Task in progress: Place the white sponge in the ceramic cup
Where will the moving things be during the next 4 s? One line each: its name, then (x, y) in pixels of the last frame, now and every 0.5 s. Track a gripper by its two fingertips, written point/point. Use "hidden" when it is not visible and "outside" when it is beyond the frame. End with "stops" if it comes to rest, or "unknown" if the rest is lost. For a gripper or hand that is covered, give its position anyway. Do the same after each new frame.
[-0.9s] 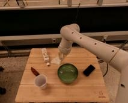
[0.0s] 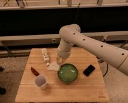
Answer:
white sponge: (54, 67) (52, 70) (50, 73) (48, 76) (46, 78) (44, 80) (43, 81) stops
robot's right gripper: (59, 66)/(59, 66) (57, 69)/(56, 69) (55, 73)/(54, 72) (54, 75)/(53, 75) (52, 77)/(50, 77) (50, 79)/(49, 79) (52, 80)/(45, 79) (56, 79)/(40, 77) (55, 79)/(39, 76)

